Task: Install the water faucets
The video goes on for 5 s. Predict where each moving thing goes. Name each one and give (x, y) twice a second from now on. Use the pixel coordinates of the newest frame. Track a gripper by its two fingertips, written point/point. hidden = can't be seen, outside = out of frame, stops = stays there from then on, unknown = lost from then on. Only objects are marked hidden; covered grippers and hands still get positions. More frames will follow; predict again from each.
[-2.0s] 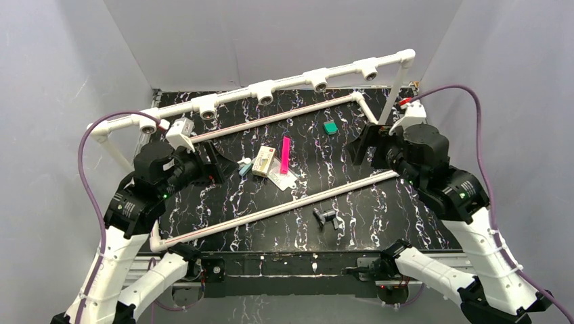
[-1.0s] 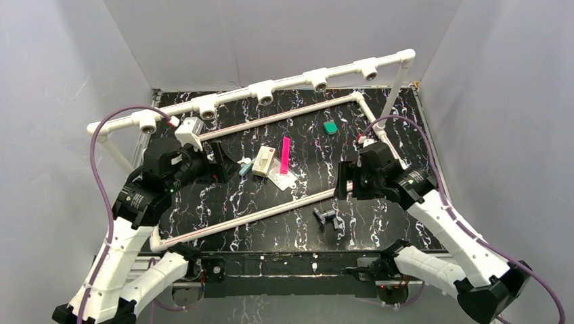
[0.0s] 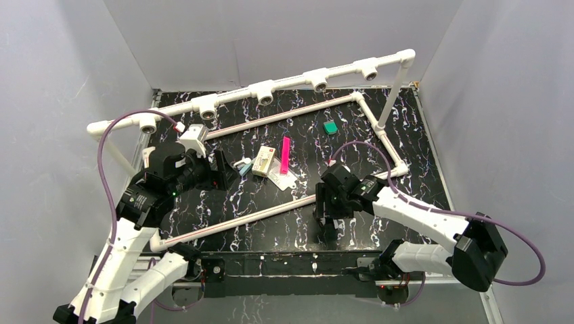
chrome water faucet: (326, 218) (326, 218) (326, 218) (325, 218) (317, 210) (303, 202) (285, 191) (270, 186) (263, 187) stops
robot's left gripper: (216, 170)/(238, 172) (215, 172)/(237, 174) (214, 174)/(237, 177) (214, 175)/(237, 178) (219, 178)/(241, 180) (231, 189)/(249, 188) (248, 195)/(260, 191) (258, 190)/(262, 185) (260, 188)/(259, 184) (260, 192)/(260, 189) (260, 193)/(260, 191)
robot's right gripper: (315, 216)/(333, 217) (315, 221)/(329, 222) (319, 224)/(325, 225) (320, 225)/(325, 226) (316, 218)/(321, 217) (304, 208)/(308, 206) (285, 199)/(288, 195) (268, 195)/(270, 190) stops

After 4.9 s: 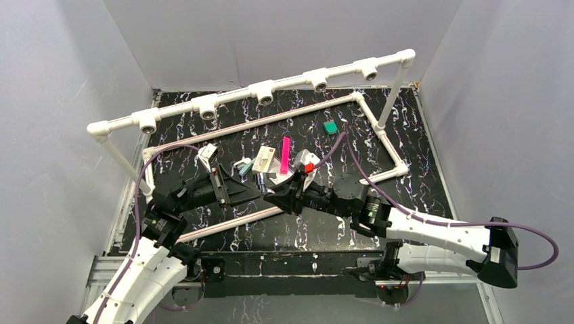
chrome water faucet: (262, 185) (263, 186) (262, 187) (264, 189) (264, 188) (264, 187) (264, 187) (264, 188) (265, 188) (274, 181) (296, 161)
robot's left gripper: (260, 193)/(260, 191) (260, 193)/(260, 191) (259, 194)/(260, 193) (261, 200)/(262, 200) (261, 196)/(261, 197) (260, 194)/(260, 195) (260, 196)/(260, 197) (260, 196)/(260, 196) (260, 196)/(261, 196) (258, 190)/(262, 192) (256, 157)/(264, 160)
robot's right gripper: (263, 195)/(266, 190) (264, 196)/(266, 190) (266, 207)/(276, 188) (273, 202)/(280, 192) (272, 202)/(272, 198) (269, 198)/(268, 194) (267, 198)/(266, 195) (265, 198)/(265, 196) (265, 198)/(265, 196) (271, 195)/(272, 193) (291, 169)/(294, 166)

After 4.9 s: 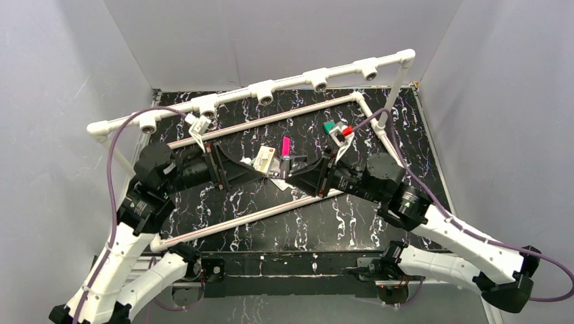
chrome water faucet: (289, 167) (326, 133) (339, 118) (337, 108) (332, 103) (331, 103) (332, 100) (334, 95) (332, 94) stops
robot's left gripper: (255, 167)/(262, 171) (262, 109)/(274, 110) (248, 69)/(267, 69) (236, 56)/(258, 55) (232, 59)/(258, 59) (225, 68)/(252, 67) stops
robot's right gripper: (286, 177)/(288, 174) (318, 142)/(323, 139) (337, 128)/(343, 125) (333, 115)/(339, 112) (329, 109)/(335, 106) (325, 114)/(330, 111) (328, 107)/(333, 104) (327, 102)/(333, 100) stops

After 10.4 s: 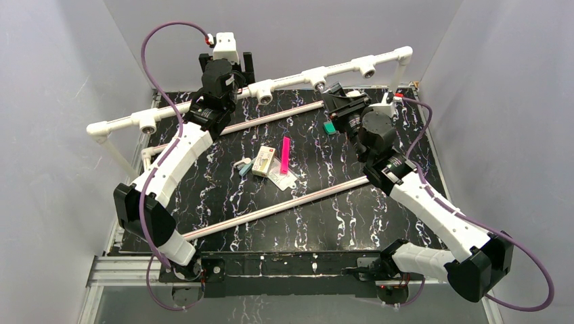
robot's right gripper: (325, 94)/(327, 97) (325, 93)/(326, 97) (325, 93)/(326, 97) (324, 90)/(326, 93) (322, 84)/(325, 89) (322, 84)/(323, 90) (322, 84)/(321, 90) (322, 84)/(320, 91) (320, 76)/(316, 93) (318, 81)/(315, 101) (327, 90)/(328, 109)

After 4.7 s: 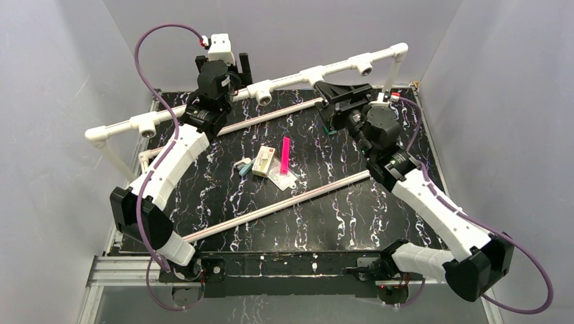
robot's right gripper: (319, 82)/(318, 102) (331, 97)/(336, 114) (334, 106)/(355, 106) (324, 110)/(348, 91) (316, 102)/(336, 81) (316, 97)/(332, 79) (318, 91)/(323, 86) (318, 90)/(323, 86) (318, 89)/(324, 88) (320, 88)/(323, 91) (321, 88)/(320, 92)

